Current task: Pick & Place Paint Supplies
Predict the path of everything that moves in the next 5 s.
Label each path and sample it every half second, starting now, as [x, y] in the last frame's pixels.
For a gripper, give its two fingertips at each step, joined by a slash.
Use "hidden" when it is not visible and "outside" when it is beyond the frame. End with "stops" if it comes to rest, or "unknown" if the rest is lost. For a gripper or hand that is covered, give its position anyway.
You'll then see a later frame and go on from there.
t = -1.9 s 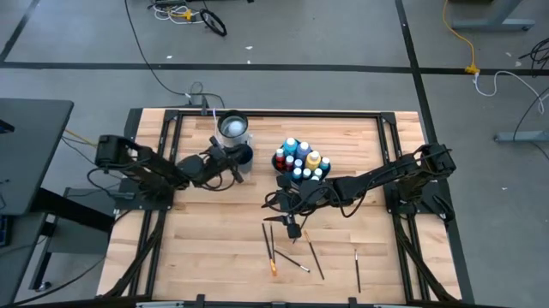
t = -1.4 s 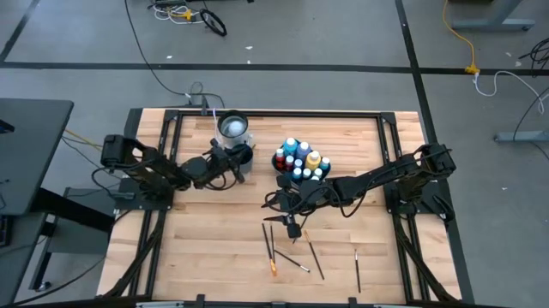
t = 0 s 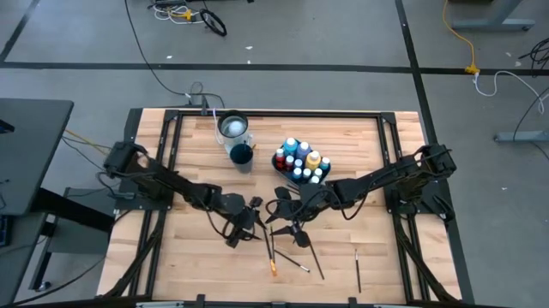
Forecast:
wide paintbrush with orange bristles: [269, 249] [270, 249] [271, 249] [272, 248] [272, 247] [274, 246] [276, 245] [279, 243] [282, 239] [285, 237] [285, 234]
thin brown paintbrush: [273, 243] [279, 240] [285, 238] [288, 237] [288, 236] [289, 234] [289, 233] [292, 231] [300, 228] [308, 224] [310, 222]
black paintbrush with silver ferrule: [293, 261] [294, 260] [295, 259] [295, 259] [295, 259] [298, 259] [301, 259] [305, 258] [309, 258] stops
robot's left gripper: [266, 230]/[260, 240] [270, 239]/[264, 248] [267, 241]/[263, 247] [266, 244]/[264, 246] [265, 243]/[264, 244] [266, 243]/[265, 245] [268, 239]/[267, 241] [272, 236]/[272, 238] [274, 233]/[274, 235] stops
robot's right gripper: [270, 235]/[266, 224] [270, 234]/[266, 222] [268, 234]/[264, 222] [268, 234]/[264, 222] [268, 234]/[264, 222] [265, 232]/[261, 221] [282, 243]/[280, 233] [297, 253]/[295, 241] [300, 249]/[299, 238] [301, 242]/[300, 238] [302, 236]/[302, 235]

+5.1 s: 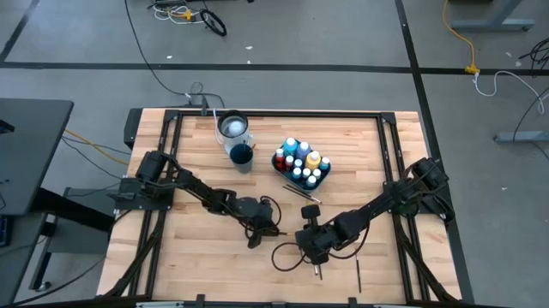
wide paintbrush with orange bristles: [285, 234] [283, 228] [278, 221] hidden hidden hidden [259, 208] [234, 175] [243, 154] [250, 149] [250, 148]
robot's left gripper: [279, 232]/[278, 236] [286, 226]/[283, 236] [288, 222]/[287, 229] [287, 222]/[286, 227] [287, 227]/[286, 231] [285, 229]/[285, 230] [277, 208]/[277, 209] [250, 167]/[251, 168] [256, 146]/[256, 147] [262, 144]/[262, 145] [260, 142]/[261, 144]
robot's right gripper: [301, 234]/[301, 234] [295, 226]/[295, 226] [291, 223]/[291, 223] [290, 222]/[290, 222] [292, 224]/[292, 224] [288, 224]/[287, 221] [292, 215]/[292, 208] [294, 205]/[294, 198] stops

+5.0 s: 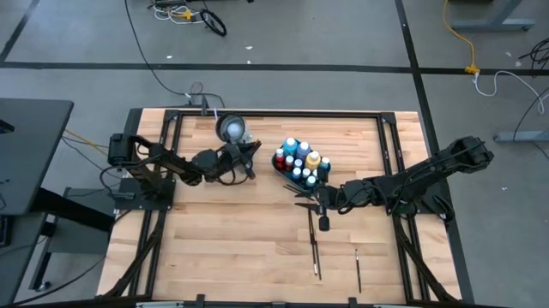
robot's left gripper: [260, 142]/[261, 144] [259, 141]/[262, 144] [265, 163]/[267, 169] [267, 192]/[267, 201] [266, 196]/[266, 205] [266, 196]/[266, 205] [266, 197]/[266, 205] [266, 196]/[266, 205] [267, 186]/[268, 194] stops
robot's right gripper: [295, 203]/[295, 196] [295, 203]/[295, 196] [295, 203]/[294, 196] [294, 195]/[294, 188] [297, 201]/[297, 194] [308, 209]/[308, 203] [312, 209]/[312, 200] [314, 207]/[315, 197] [319, 209]/[320, 200] [322, 202]/[324, 194] [320, 204]/[321, 197]

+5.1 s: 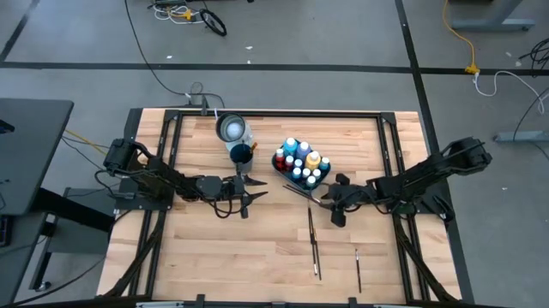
dark paintbrush with silver ferrule: [305, 194] [305, 193] [294, 201] [283, 208] [270, 227] [261, 225] [259, 217] [260, 212] [263, 195] [248, 163] [244, 156]
robot's left gripper: [267, 184]/[268, 192] [267, 184]/[268, 192] [267, 184]/[268, 192] [268, 190]/[269, 197] [269, 210]/[265, 215] [270, 213]/[268, 218] [271, 212]/[269, 216] [270, 213]/[269, 214] [273, 197]/[273, 198] [254, 143]/[255, 144] [247, 142]/[249, 143]
robot's right gripper: [320, 205]/[321, 198] [320, 203]/[321, 199] [316, 200]/[316, 199] [302, 203]/[302, 203] [286, 219]/[286, 219] [273, 210]/[273, 209] [271, 203]/[271, 203] [271, 203]/[268, 200] [284, 214]/[283, 209] [291, 223]/[290, 218] [287, 223]/[286, 218]

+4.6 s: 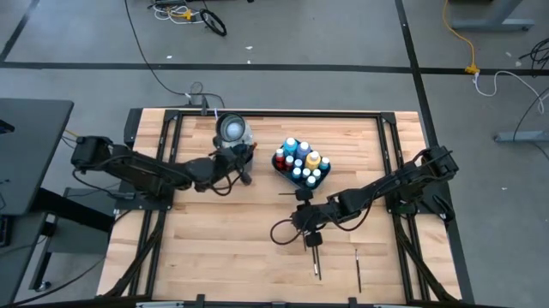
slim fine-tipped paintbrush: [296, 193] [296, 193] [296, 193] [296, 193] [296, 193] [296, 193] [296, 193] [294, 197] [291, 204] [287, 210] [274, 216]
robot's left gripper: [253, 145]/[254, 146] [247, 142]/[249, 144] [247, 141]/[251, 143] [271, 171]/[272, 176] [272, 191]/[272, 196] [272, 184]/[272, 188] [271, 183]/[272, 188] [271, 183]/[272, 188] [271, 183]/[272, 188] [272, 191]/[272, 196] [269, 204]/[268, 210]
robot's right gripper: [292, 222]/[291, 218] [287, 223]/[286, 217] [283, 217]/[283, 211] [300, 216]/[300, 208] [320, 211]/[320, 207] [334, 204]/[334, 200] [323, 194]/[323, 188] [321, 194]/[322, 187] [321, 193]/[321, 193] [313, 202]/[313, 202] [282, 210]/[282, 210]

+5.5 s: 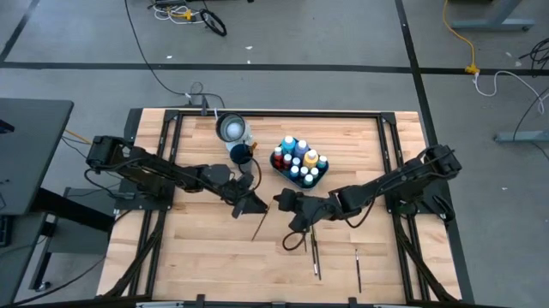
slim fine-tipped paintbrush: [261, 222] [260, 217] [262, 214] [262, 201] [247, 163] hidden hidden hidden [242, 155] stops
robot's left gripper: [267, 207]/[266, 212] [268, 206]/[267, 210] [267, 207]/[267, 208] [266, 197]/[266, 197] [256, 153]/[257, 154] [245, 140]/[245, 141] [245, 144]/[247, 146] [251, 147]/[253, 149] [268, 171]/[268, 174] [268, 172]/[268, 175] [264, 161]/[265, 164]
robot's right gripper: [274, 198]/[274, 198] [272, 194]/[272, 194] [271, 193]/[270, 192] [282, 198]/[282, 195] [292, 189]/[292, 187] [292, 190]/[292, 187] [291, 186]/[291, 184] [290, 190]/[291, 187] [290, 209]/[289, 201] [294, 225]/[291, 218] [312, 228]/[311, 220]

